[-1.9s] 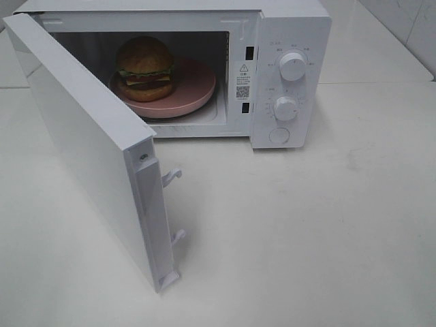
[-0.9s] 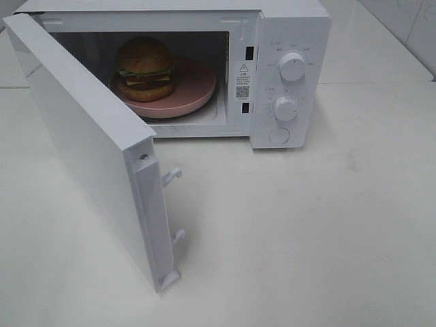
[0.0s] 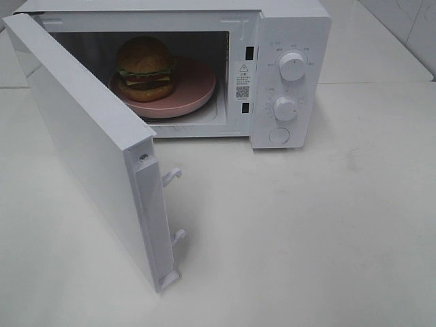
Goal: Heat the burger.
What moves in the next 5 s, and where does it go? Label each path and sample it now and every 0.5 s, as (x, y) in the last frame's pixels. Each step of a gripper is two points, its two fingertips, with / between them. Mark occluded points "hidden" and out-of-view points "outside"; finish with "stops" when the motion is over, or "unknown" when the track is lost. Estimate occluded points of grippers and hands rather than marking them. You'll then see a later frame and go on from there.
white microwave door: (93, 145) (93, 145) (93, 145) (93, 145) (93, 145) (93, 145) (93, 145) (93, 145) (99, 141) (126, 122) (139, 105)
left gripper: outside outside outside outside outside outside outside (29, 154)/(29, 110) (69, 154)/(65, 111) (130, 143)/(117, 105) (193, 113)/(168, 80)

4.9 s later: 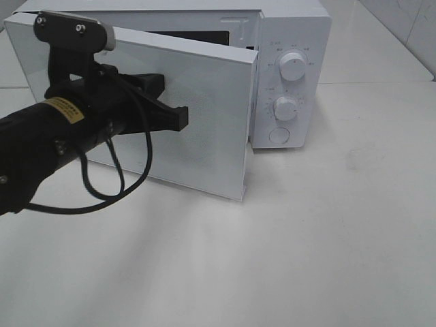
white microwave door: (138, 108) (141, 97) (144, 87) stops
left gripper: (186, 117)/(162, 82) (220, 98)/(192, 70) (255, 84)/(224, 59) (271, 94)/(238, 68) (285, 104)/(249, 79) (256, 183)/(256, 143) (165, 191)/(141, 159) (94, 167)/(26, 158) outside outside outside

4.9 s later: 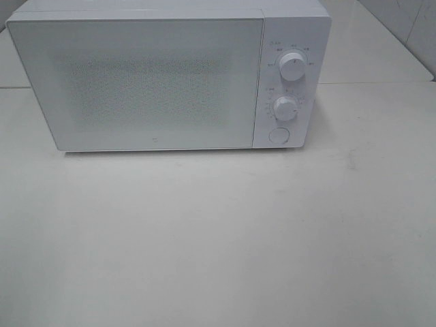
right gripper: outside outside outside outside outside outside outside (420, 69)/(425, 55) (399, 96)/(405, 75) (373, 129)/(379, 101) (334, 128)/(358, 114)

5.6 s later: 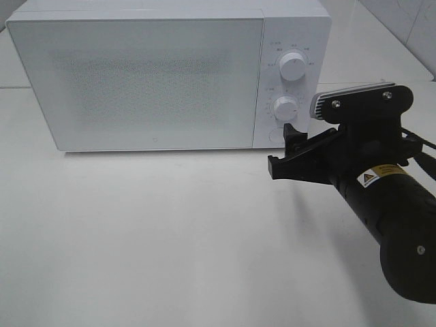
right gripper: (287, 127)/(332, 131) (272, 125)/(319, 127) (262, 111)/(308, 113) (264, 104)/(305, 106) (268, 104)/(302, 106) (272, 105)/(298, 107) (273, 104)/(298, 108) (276, 101)/(295, 113) (283, 97)/(287, 121) (288, 96)/(280, 121) (288, 96)/(280, 121)

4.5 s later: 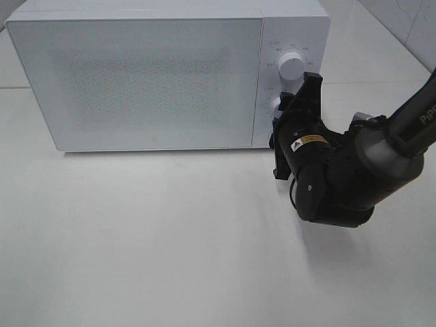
right gripper: (288, 96)/(280, 121) (288, 96)/(280, 121) (266, 84)/(255, 128) (266, 111)/(264, 134) (267, 139)/(274, 139) (268, 166)/(283, 144) (304, 178)/(336, 147) (341, 189)/(388, 149) outside outside outside

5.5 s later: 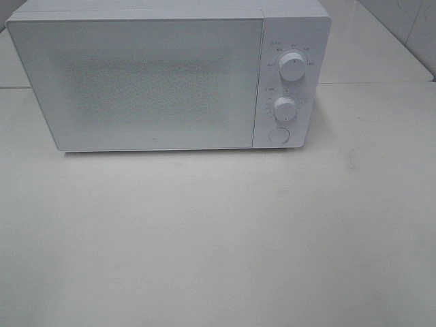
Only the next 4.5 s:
right gripper: outside outside outside (380, 71)/(407, 96) (345, 65)/(370, 91) (328, 95)/(361, 112) (311, 125)/(353, 134) (302, 148)/(347, 153) (301, 147)/(330, 136) (319, 155)/(334, 179)

